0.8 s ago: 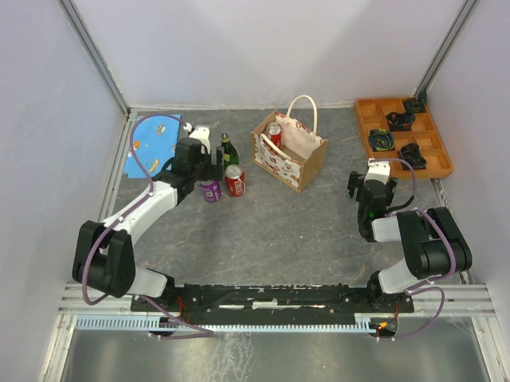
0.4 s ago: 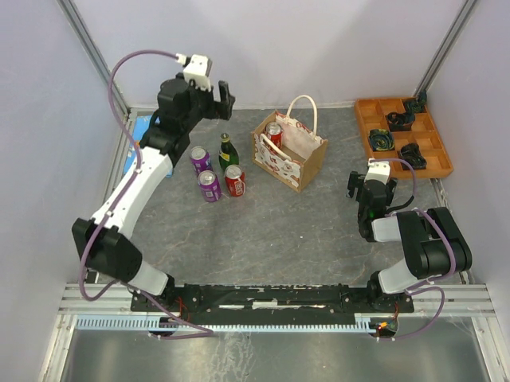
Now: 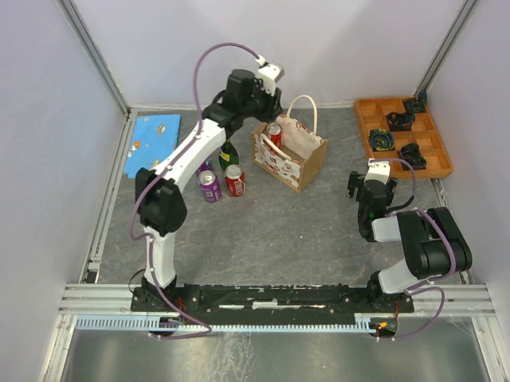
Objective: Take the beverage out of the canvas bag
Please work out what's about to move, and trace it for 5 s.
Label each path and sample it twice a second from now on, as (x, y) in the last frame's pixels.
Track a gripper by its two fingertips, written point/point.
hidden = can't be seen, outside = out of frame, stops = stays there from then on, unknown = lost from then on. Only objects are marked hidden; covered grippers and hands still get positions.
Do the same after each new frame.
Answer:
red cola can: (274, 137) (274, 137) (274, 138) (275, 138) (275, 138) hidden (274, 138) (285, 123) (258, 104) (195, 142) (183, 177)
robot's left gripper: (274, 107)/(281, 111) (281, 121)/(288, 125) (267, 120)/(288, 130) (267, 123)/(287, 133) (266, 127)/(286, 137) (270, 131)/(283, 138) (271, 131)/(285, 139) (279, 109)/(293, 118) (251, 85)/(269, 95) (174, 124)/(196, 128) (168, 169)/(187, 167)

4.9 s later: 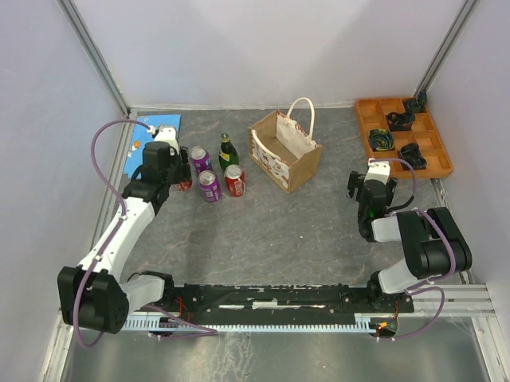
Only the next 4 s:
red cola can: (182, 177) (188, 179) (196, 179) stops
purple soda can: (210, 186) (210, 186) (214, 184) (219, 185) stops
robot's left gripper: (167, 168)/(187, 167) (175, 174)/(193, 172) (186, 171)/(203, 170) (192, 171)/(209, 171) (188, 174)/(205, 173) (181, 170)/(206, 169) (169, 137)/(197, 134) (109, 153)/(133, 138) (108, 160)/(133, 145)

